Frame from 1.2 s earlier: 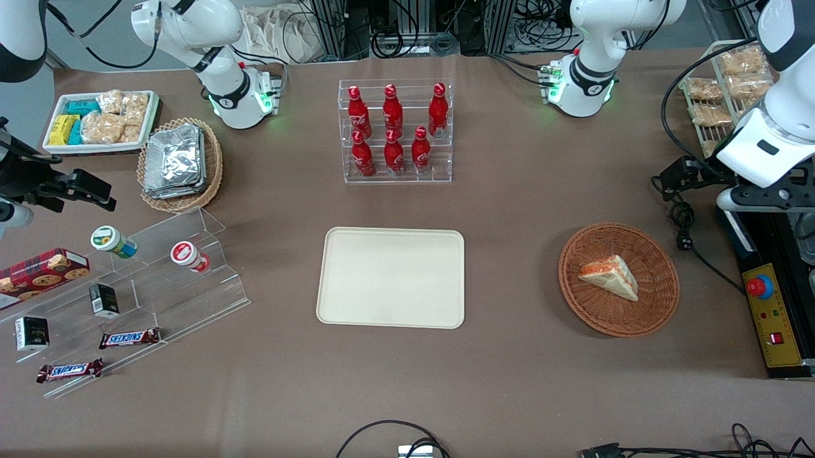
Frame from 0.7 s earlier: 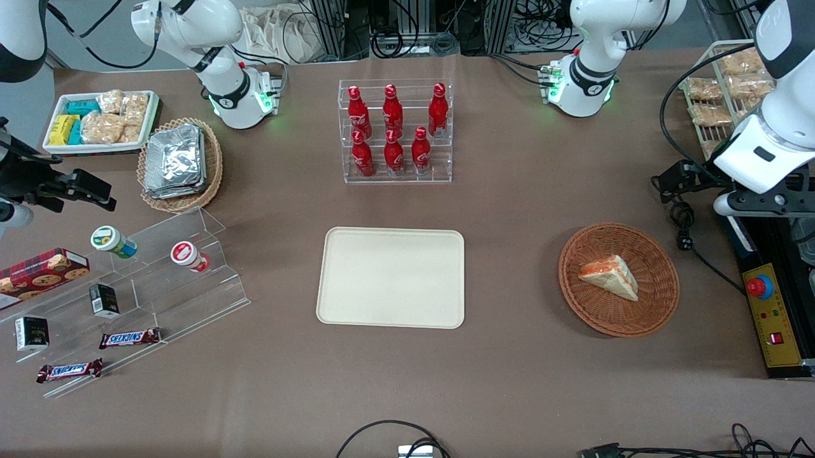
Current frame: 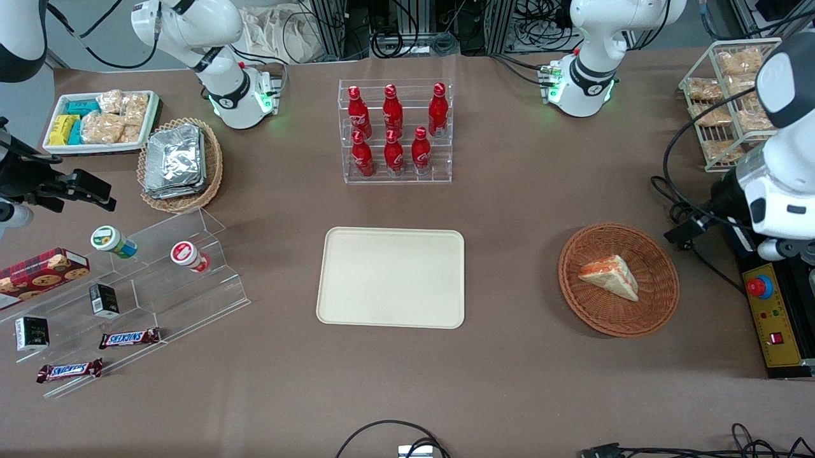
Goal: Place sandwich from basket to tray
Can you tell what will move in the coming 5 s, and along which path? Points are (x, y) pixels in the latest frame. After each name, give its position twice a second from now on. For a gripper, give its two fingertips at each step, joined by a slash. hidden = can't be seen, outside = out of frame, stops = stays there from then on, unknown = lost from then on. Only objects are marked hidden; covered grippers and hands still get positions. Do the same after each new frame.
triangular sandwich: (610, 276) (610, 276) (610, 276) (610, 276) (610, 276) (616, 278) (635, 272) (621, 250) (551, 232) (477, 251) (451, 273)
gripper: (669, 239)/(702, 212) (651, 270)/(667, 236) (628, 290)/(638, 256) (614, 285)/(625, 253) (605, 284)/(614, 259) (610, 283)/(613, 273) (639, 262)/(644, 256) (631, 233)/(639, 229) (550, 210)/(559, 208) (470, 216)/(478, 216) (448, 248)/(455, 248)

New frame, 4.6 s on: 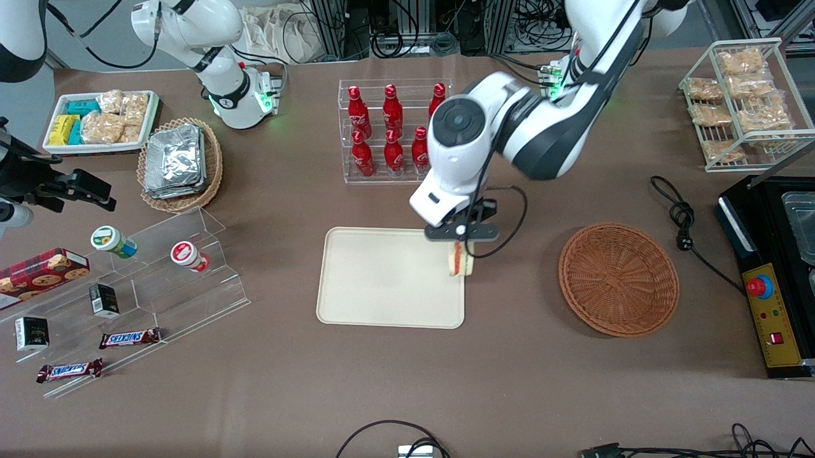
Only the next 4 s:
triangular sandwich: (460, 257) (448, 277) (434, 281) stops
gripper: (458, 225)/(466, 225) (447, 251)/(454, 251) (434, 262)/(440, 262) (434, 264)/(439, 265) (429, 269)/(453, 269) (424, 270)/(459, 269) (428, 275)/(466, 272) (512, 267)/(557, 261) (589, 239)/(637, 232)

